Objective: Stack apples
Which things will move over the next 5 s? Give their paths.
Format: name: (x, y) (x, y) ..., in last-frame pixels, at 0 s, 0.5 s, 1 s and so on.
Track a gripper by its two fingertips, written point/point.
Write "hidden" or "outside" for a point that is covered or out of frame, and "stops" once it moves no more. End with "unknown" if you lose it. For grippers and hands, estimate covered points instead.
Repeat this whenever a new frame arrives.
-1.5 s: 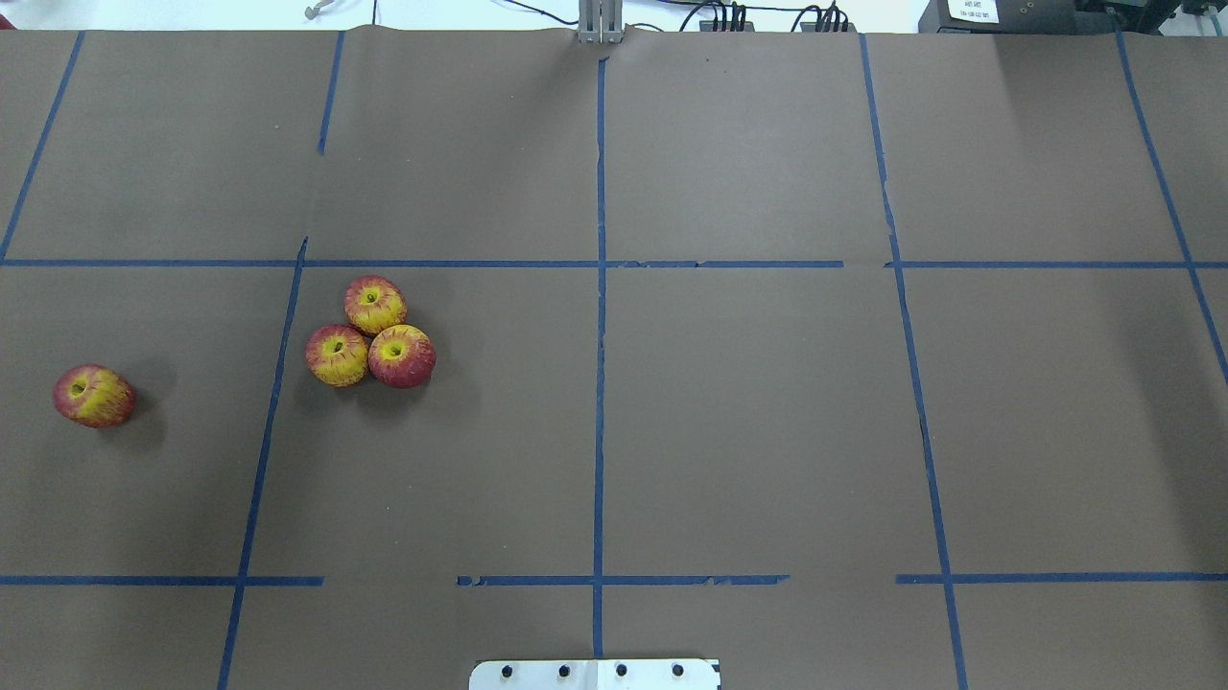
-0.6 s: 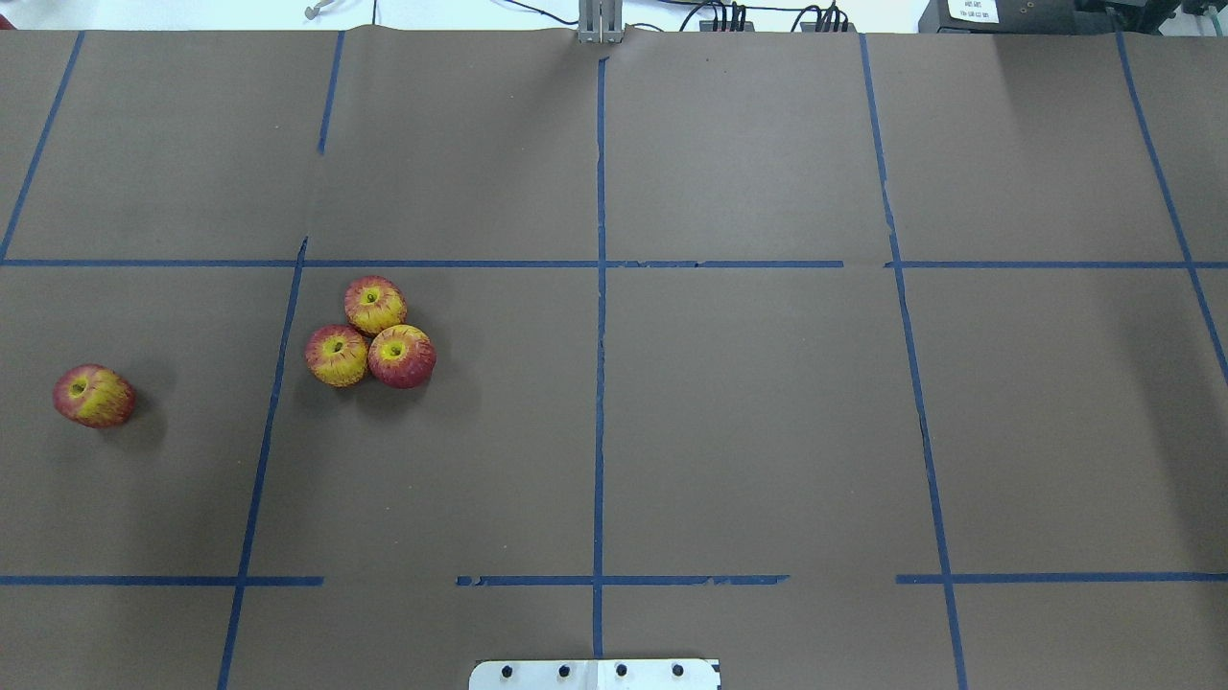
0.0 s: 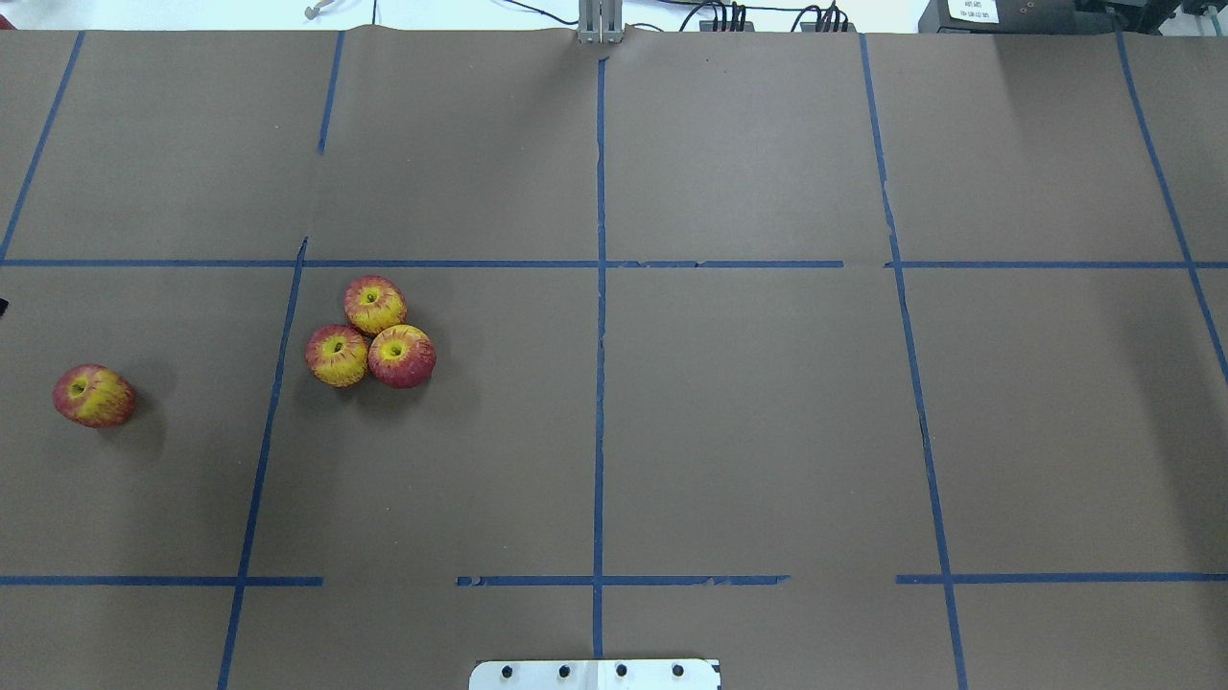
red-yellow apple: (94, 397) (94, 397) (94, 397) (94, 397) (96, 397) (97, 397) (116, 385) (165, 367) (270, 342) (340, 324) (347, 326)
robot's left gripper: outside/(8, 313) (36, 378)/(101, 387) (45, 391)/(112, 399) (50, 396)/(117, 404) (64, 396)/(130, 405) (81, 394)/(145, 403) (103, 389)/(153, 397) (188, 335)/(239, 336) (295, 322)/(350, 319) (327, 328)/(383, 326) (335, 334)/(391, 334)

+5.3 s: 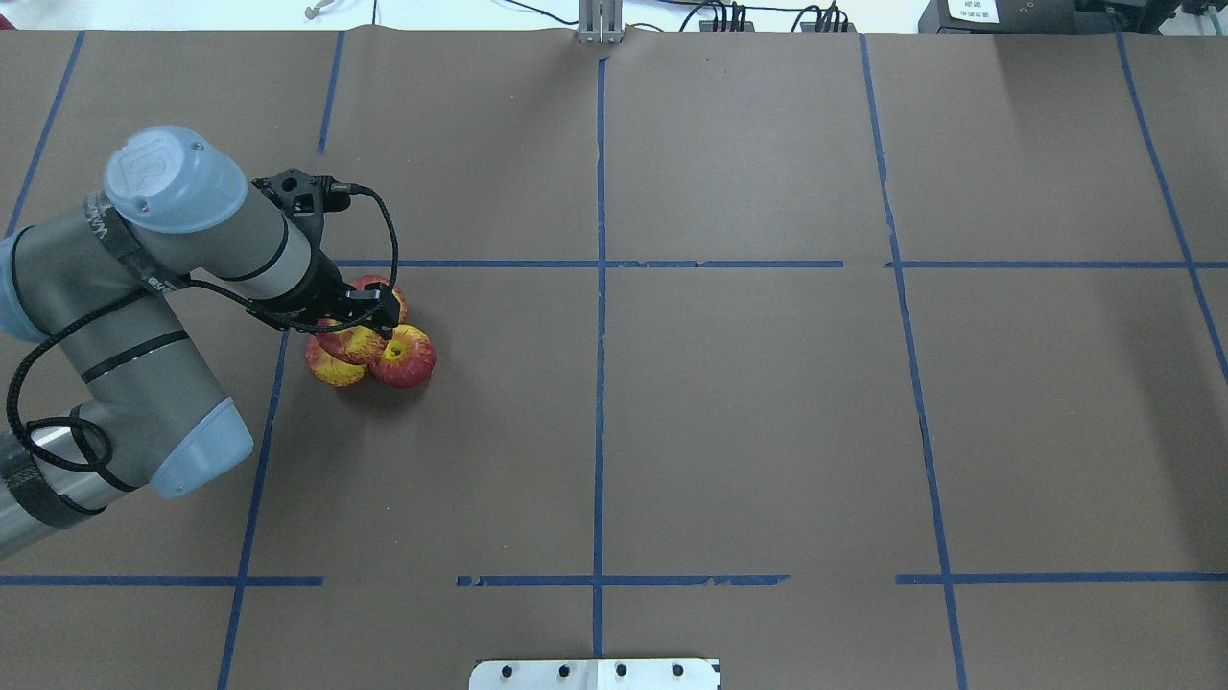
robot's left gripper: (337, 338)/(393, 337) (340, 337)/(396, 336) (339, 334)/(394, 334) (328, 333)/(398, 333) (320, 326)/(392, 326) (269, 304)/(346, 306) (133, 290)/(211, 303) outside/(36, 307) outside outside outside

